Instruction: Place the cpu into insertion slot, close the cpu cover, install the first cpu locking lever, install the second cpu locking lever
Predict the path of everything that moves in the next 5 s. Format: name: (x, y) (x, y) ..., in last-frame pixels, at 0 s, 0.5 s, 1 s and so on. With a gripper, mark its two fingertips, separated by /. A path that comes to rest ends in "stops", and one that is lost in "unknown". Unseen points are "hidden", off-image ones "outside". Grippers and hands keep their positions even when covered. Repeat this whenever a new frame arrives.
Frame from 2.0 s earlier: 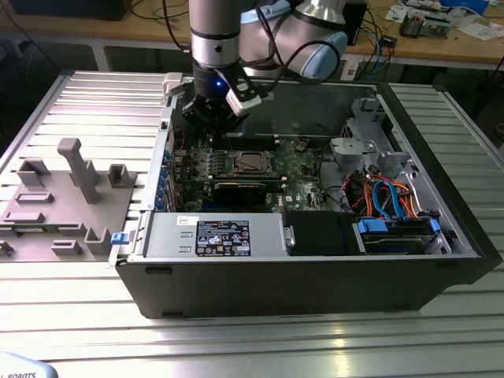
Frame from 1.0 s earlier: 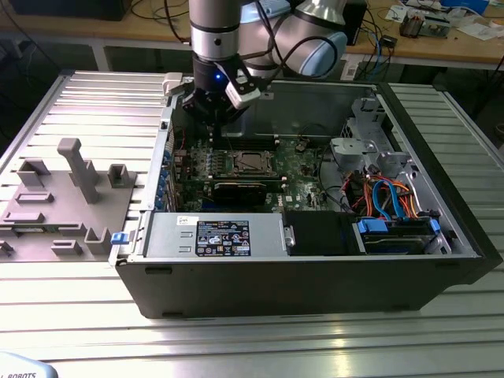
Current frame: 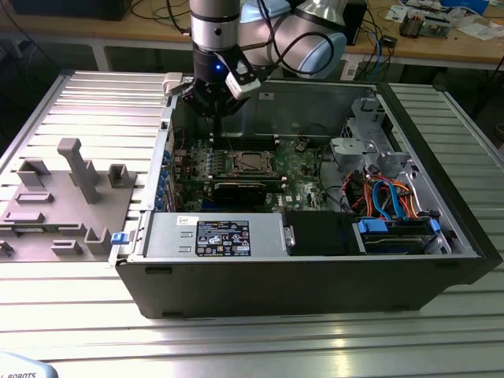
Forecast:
metal cpu locking lever: (230, 143) (230, 143) (231, 143) (232, 142) (233, 141) (234, 141) (245, 143) stops
gripper: (217, 131)/(217, 131) (217, 130)/(217, 130) (223, 130)/(223, 130) (228, 131)/(228, 131) (228, 131)/(228, 131) (231, 131)/(231, 131) (238, 132)/(238, 132) (239, 135)/(238, 135) (239, 137)/(239, 137) (240, 141)/(240, 141) (240, 144)/(239, 144)

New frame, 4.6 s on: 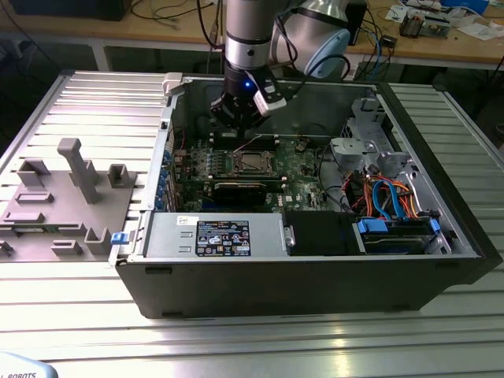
gripper: (240, 141)/(240, 141) (240, 144)/(240, 144) (242, 146)/(242, 146) (247, 148)/(247, 148) (253, 150)/(252, 150) (254, 151)/(254, 151) (256, 150)/(255, 150) (256, 148)/(256, 148) (256, 148)/(256, 148) (257, 152)/(256, 152) (257, 157)/(257, 157)

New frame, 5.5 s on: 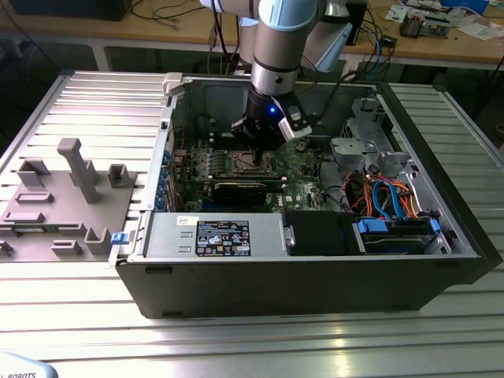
gripper: (258, 162)/(257, 162) (258, 157)/(258, 157) (259, 153)/(259, 153) (259, 148)/(259, 148) (259, 148)/(259, 148) (259, 148)/(259, 148) (260, 149)/(259, 149) (260, 149)/(259, 149) (260, 149)/(259, 149) (260, 149)/(259, 149) (260, 155)/(260, 155)

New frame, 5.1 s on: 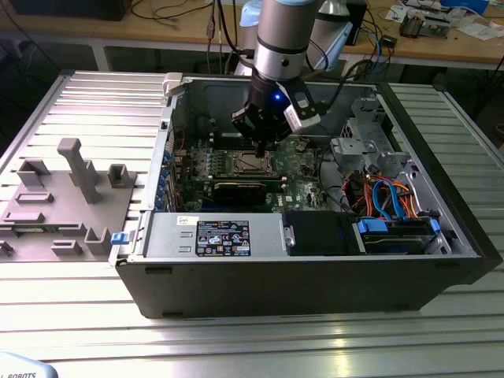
gripper: (260, 156)/(260, 156) (260, 162)/(260, 162) (254, 164)/(254, 164) (246, 165)/(246, 165) (239, 168)/(239, 168) (235, 169)/(235, 169) stops

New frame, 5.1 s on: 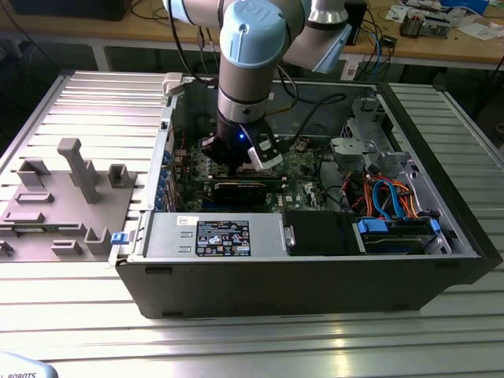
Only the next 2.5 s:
gripper: (233, 171)/(233, 171) (237, 171)/(236, 171) (245, 174)/(244, 174) (250, 170)/(250, 170) (251, 163)/(250, 163) (252, 154)/(251, 154)

